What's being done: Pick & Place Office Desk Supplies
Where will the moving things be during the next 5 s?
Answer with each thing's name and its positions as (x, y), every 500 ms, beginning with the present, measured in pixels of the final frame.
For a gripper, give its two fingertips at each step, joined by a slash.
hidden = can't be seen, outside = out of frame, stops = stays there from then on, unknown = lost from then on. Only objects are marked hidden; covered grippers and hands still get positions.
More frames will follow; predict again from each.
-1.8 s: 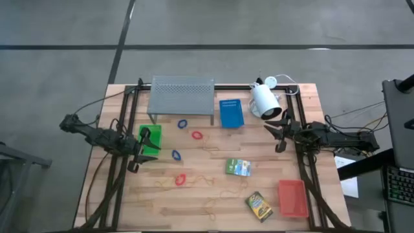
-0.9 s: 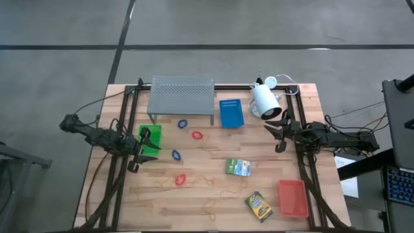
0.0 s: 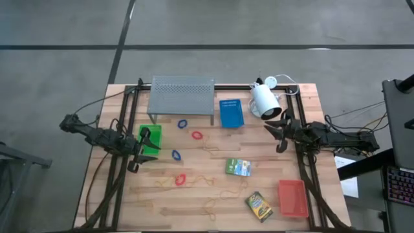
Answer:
robot's right gripper: (263, 126)/(264, 123) (262, 133)/(262, 130) (258, 136)/(258, 133) (253, 132)/(254, 129) (238, 132)/(238, 128) (224, 136)/(224, 133) (221, 139)/(221, 135) (221, 145)/(220, 138) (221, 147)/(220, 139) (218, 152)/(217, 145) (218, 158)/(216, 151)

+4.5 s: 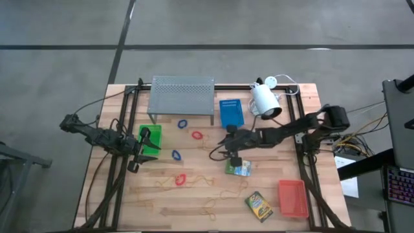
yellow rubber band: (210, 146) (210, 146) (210, 146) (210, 146) (210, 146) (210, 146) (210, 146) (210, 146) (210, 146) (210, 146) (215, 139)
robot's right gripper: (218, 152)/(217, 145) (218, 158)/(216, 151) (217, 158)/(214, 152) (216, 158)/(214, 151) (215, 158)/(213, 151) (217, 158)/(215, 152) (217, 159)/(216, 154) (216, 157)/(215, 156) (215, 156)/(215, 156) (211, 151)/(211, 151) (214, 146)/(214, 146)

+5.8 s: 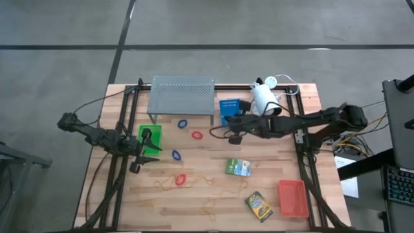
yellow rubber band: (224, 128) (229, 115) (231, 114) (232, 116) stops
robot's right gripper: (225, 117)/(225, 117) (229, 100)/(229, 100) (230, 104)/(230, 104) (232, 111)/(232, 111) (234, 112)/(234, 112) (233, 114)/(233, 114) (230, 115)/(230, 115) (230, 118)/(230, 118) (230, 120)/(230, 120) (230, 121)/(230, 119) (229, 122)/(229, 117)

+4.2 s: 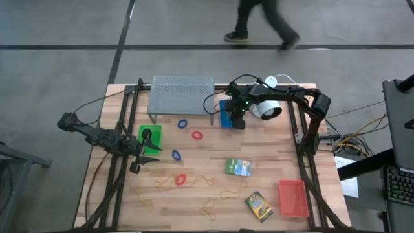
robot's right gripper: (230, 120)/(230, 120) (229, 121)/(229, 118) (228, 119)/(229, 114) (225, 114)/(225, 108) (220, 130)/(219, 123) (221, 151)/(220, 144) (210, 163)/(210, 156) (204, 168)/(205, 161) (206, 172)/(207, 166) (211, 180)/(211, 174) (211, 179)/(211, 172)

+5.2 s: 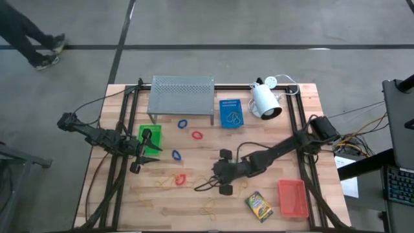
yellow rubber band: (201, 181) (201, 181) (201, 181) (201, 181) (201, 181) (201, 181) (201, 181) (201, 180) (204, 177) (213, 170) (224, 154)
robot's right gripper: (212, 177)/(212, 171) (209, 180)/(209, 174) (208, 184)/(208, 178) (210, 186)/(210, 180) (210, 186)/(210, 180) (211, 184)/(211, 181) (211, 182)/(211, 182) (209, 177)/(209, 177) (208, 172)/(208, 172) (215, 160)/(215, 160) (226, 141)/(226, 141)

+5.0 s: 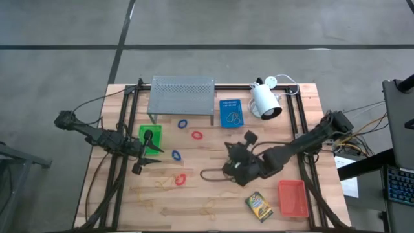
yellow rubber band: (224, 154) (235, 125) (236, 113) (235, 113) (234, 115) (232, 114) (232, 113) hidden hidden hidden hidden
robot's right gripper: (226, 141)/(226, 141) (234, 123)/(234, 123) (237, 108)/(237, 108) (236, 108)/(236, 108) (236, 112)/(236, 112) (233, 111)/(233, 111) (234, 114)/(234, 114) (233, 118)/(233, 118) (230, 117)/(230, 117) (229, 119)/(230, 116) (227, 115)/(228, 112)

